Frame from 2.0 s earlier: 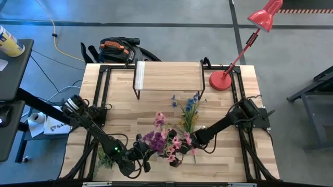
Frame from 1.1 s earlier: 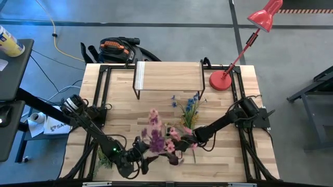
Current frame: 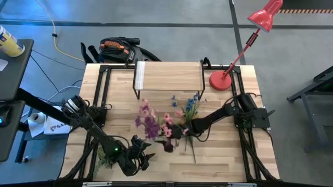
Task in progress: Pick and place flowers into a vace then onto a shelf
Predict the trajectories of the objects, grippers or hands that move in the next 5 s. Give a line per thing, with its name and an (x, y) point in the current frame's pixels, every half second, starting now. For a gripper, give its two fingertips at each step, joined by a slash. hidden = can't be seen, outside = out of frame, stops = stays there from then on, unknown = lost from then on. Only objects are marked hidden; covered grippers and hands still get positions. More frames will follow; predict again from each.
pink and purple flower bouquet: (157, 126) (155, 120) (154, 116) (154, 116) (154, 116) (157, 115) (158, 114) stops
clear glass vase: (151, 139) (152, 135) (152, 133) (152, 133) (152, 133) (154, 133) (155, 132) (155, 132) stops
robot's left gripper: (151, 145)/(155, 155) (146, 138)/(152, 146) (145, 134)/(151, 142) (146, 132)/(152, 140) (146, 131)/(152, 139) (150, 133)/(156, 140) (149, 127)/(155, 135) (145, 137)/(151, 145) (147, 137)/(154, 146) (150, 127)/(158, 136) (151, 122)/(160, 131)
robot's right gripper: (156, 139)/(156, 128) (156, 134)/(157, 124) (156, 135)/(156, 125) (162, 132)/(163, 122) (172, 136)/(174, 125) (175, 136)/(177, 125) (174, 136)/(175, 125) (174, 135)/(175, 124) (173, 135)/(175, 124) (174, 133)/(176, 123) (173, 130)/(175, 120)

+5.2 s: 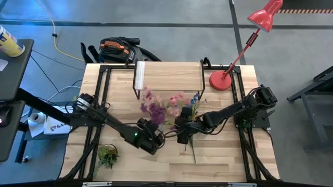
pink and purple flower bouquet: (161, 111) (164, 109) (166, 108) (167, 106) (169, 105) (166, 99) (157, 77) (159, 46) (158, 41) (157, 42) (155, 43)
clear glass vase: (158, 130) (161, 128) (163, 126) (164, 126) (166, 125) (162, 120) (157, 102) (157, 74) (156, 69) (155, 70) (154, 71)
robot's left gripper: (154, 122)/(163, 131) (156, 119)/(164, 127) (159, 119)/(167, 126) (159, 117)/(167, 123) (161, 119)/(168, 126) (158, 114)/(166, 121) (154, 95)/(163, 101) (154, 70)/(164, 75) (151, 69)/(160, 73) stops
robot's right gripper: (173, 130)/(175, 119) (174, 130)/(176, 119) (175, 130)/(177, 120) (175, 130)/(177, 119) (176, 130)/(178, 119) (177, 125)/(180, 114) (189, 111)/(195, 101) (199, 106)/(205, 96) (198, 109)/(205, 101) (195, 111)/(201, 102) (195, 111)/(201, 102)

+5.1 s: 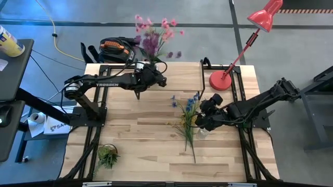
robot's left gripper: (150, 70)/(161, 73) (150, 72)/(160, 76) (149, 75)/(160, 80) (147, 81)/(158, 86) (148, 92)/(159, 97) (155, 117)/(164, 123) (156, 133)/(164, 142) (158, 137)/(165, 147) (165, 132)/(172, 142) (173, 125)/(179, 135) (172, 125)/(178, 135)
robot's right gripper: (195, 111)/(201, 102) (195, 111)/(201, 102) (195, 110)/(201, 101) (196, 110)/(202, 101) (198, 110)/(203, 101) (202, 116)/(208, 108) (209, 135)/(213, 125) (209, 142)/(213, 132) (206, 139)/(211, 130) (200, 136)/(205, 127) (198, 135)/(203, 126)

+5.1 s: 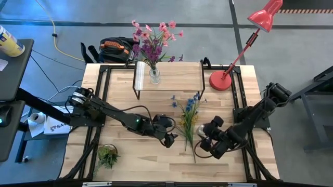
clear glass vase: (202, 132) (205, 131) (208, 130) stops
robot's left gripper: (172, 125)/(178, 135) (172, 125)/(178, 135) (171, 126)/(178, 136) (177, 134)/(184, 142) (177, 132)/(185, 138) (183, 136)/(192, 142) (184, 135)/(192, 139) (187, 137)/(189, 138) (187, 138)/(187, 138) (182, 142)/(182, 142) (183, 139)/(188, 142)
robot's right gripper: (198, 134)/(203, 124) (200, 132)/(205, 124) (206, 132)/(210, 124) (209, 136)/(214, 126) (210, 135)/(215, 124) (217, 134)/(222, 123) stops

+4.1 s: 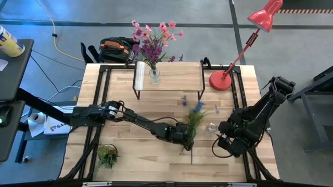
blue flower stem: (195, 118) (194, 117) (194, 116) (196, 117) (201, 119) (206, 111) (220, 107) (231, 109) (228, 103) (224, 101) (223, 101)
robot's left gripper: (185, 139)/(185, 139) (182, 140)/(184, 141) (184, 139)/(189, 142) (186, 140)/(188, 141) (184, 140)/(185, 140) (186, 130)/(186, 130) (202, 123)/(202, 124) (207, 124)/(208, 125) (208, 121)/(209, 122) (207, 117)/(207, 119) (200, 112)/(202, 117)
robot's right gripper: (217, 134)/(222, 124) (217, 134)/(222, 124) (216, 135)/(221, 125) (216, 135)/(221, 125) (216, 135)/(221, 125) (216, 134)/(221, 124) (216, 136)/(220, 124) (214, 134)/(218, 121) (209, 118)/(214, 107) (209, 110)/(211, 107) (210, 109)/(211, 108)

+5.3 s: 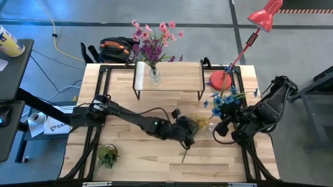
clear glass vase: (210, 130) (210, 130) (210, 130) (210, 130) (210, 130) (210, 130) (210, 130) (210, 129) (209, 126) (204, 128) (196, 131)
blue flower stem: (224, 101) (225, 104) (221, 110) (219, 108) (223, 94) (229, 84) (229, 84) (228, 84) (228, 84) (228, 84) (223, 98)
robot's left gripper: (194, 120)/(196, 126) (190, 122)/(193, 126) (190, 122)/(193, 127) (191, 127)/(193, 132) (200, 126)/(202, 133) (203, 123)/(208, 135) (207, 121)/(211, 133) (211, 122)/(215, 133) (209, 120)/(213, 130) (201, 127)/(205, 136) (190, 130)/(195, 138)
robot's right gripper: (213, 110)/(213, 109) (216, 115)/(217, 114) (214, 117)/(214, 117) (214, 116)/(214, 116) (213, 100)/(213, 100) (217, 93)/(217, 93) (217, 94)/(217, 93) (217, 94)/(217, 94) (217, 94)/(217, 94) (217, 94)/(217, 94) (214, 108)/(214, 108)

